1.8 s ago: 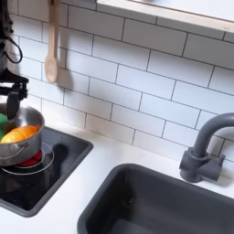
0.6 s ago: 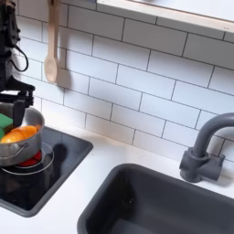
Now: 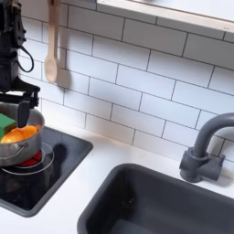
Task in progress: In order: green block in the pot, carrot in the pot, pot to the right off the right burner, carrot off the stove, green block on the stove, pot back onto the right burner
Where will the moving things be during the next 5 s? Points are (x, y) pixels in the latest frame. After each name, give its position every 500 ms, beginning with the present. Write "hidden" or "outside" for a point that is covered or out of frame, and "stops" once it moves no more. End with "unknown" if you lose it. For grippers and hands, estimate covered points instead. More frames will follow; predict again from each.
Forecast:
steel pot: (4, 135) (4, 135) (4, 135) (4, 135) (4, 135) (4, 135) (4, 135) (4, 135) (5, 136) (6, 141) (14, 147)
orange toy carrot: (17, 137) (17, 137) (17, 137) (17, 137) (17, 137) (17, 137) (17, 137) (17, 137) (17, 139) (18, 143) (27, 149)
green block: (2, 129) (2, 129) (2, 129) (2, 129) (2, 129) (2, 129) (2, 129) (2, 129) (2, 132) (2, 137) (9, 142)
gripper: (3, 112) (3, 112) (10, 117) (12, 111) (18, 115) (22, 122) (24, 127) (34, 138) (39, 139) (41, 142) (52, 148)

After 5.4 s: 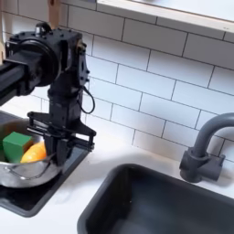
steel pot: (22, 153) (29, 160) (34, 166) (39, 170) (42, 172) (44, 173) (45, 173) (45, 173) (45, 173) (46, 174) (47, 174)
orange toy carrot: (35, 155) (42, 162) (46, 169) (50, 174) (54, 175) (57, 176) (58, 177) (58, 177) (58, 177) (57, 177) (56, 178)
green block: (18, 148) (25, 155) (30, 159) (34, 163) (37, 164) (39, 165) stops
gripper: (59, 153) (66, 160) (71, 170) (76, 177) (81, 180) (83, 174) (80, 149) (62, 139) (58, 140) (51, 158) (46, 173)

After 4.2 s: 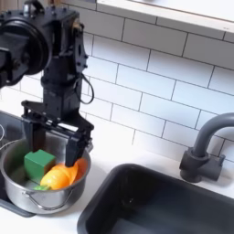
orange toy carrot: (58, 177) (56, 178) (55, 178) (54, 179) (51, 176) (51, 169) (51, 158) (51, 147) (47, 133) (41, 119) (25, 111)
green block: (39, 166) (39, 166) (38, 166) (37, 166) (34, 166) (32, 165) (32, 165) (32, 165) (35, 167) (37, 168) (37, 168)
gripper: (55, 146) (49, 164) (45, 177) (44, 186) (44, 185) (50, 163) (55, 135) (53, 119) (52, 105) (42, 89) (24, 74)

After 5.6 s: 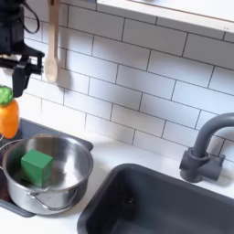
orange toy carrot: (5, 112) (1, 125) (0, 156) hidden hidden hidden hidden hidden hidden hidden hidden
gripper: (6, 80) outside outside outside outside outside outside outside outside outside outside

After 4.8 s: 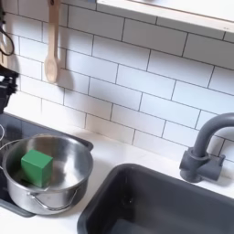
gripper: outside (6, 105) (16, 116) (39, 131) (50, 133) (49, 133) (50, 144) (58, 146) (53, 137) (28, 149) (34, 154)

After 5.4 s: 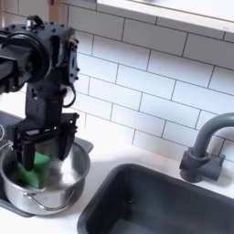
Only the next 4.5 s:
green block: (34, 169) (34, 169) (34, 169) (33, 171) (39, 172) (47, 144) (51, 118) (25, 106) (12, 113) (2, 125)
gripper: (41, 154) (41, 156) (32, 159) (30, 168) (37, 166) (47, 142) (49, 113) (25, 99) (1, 102) outside

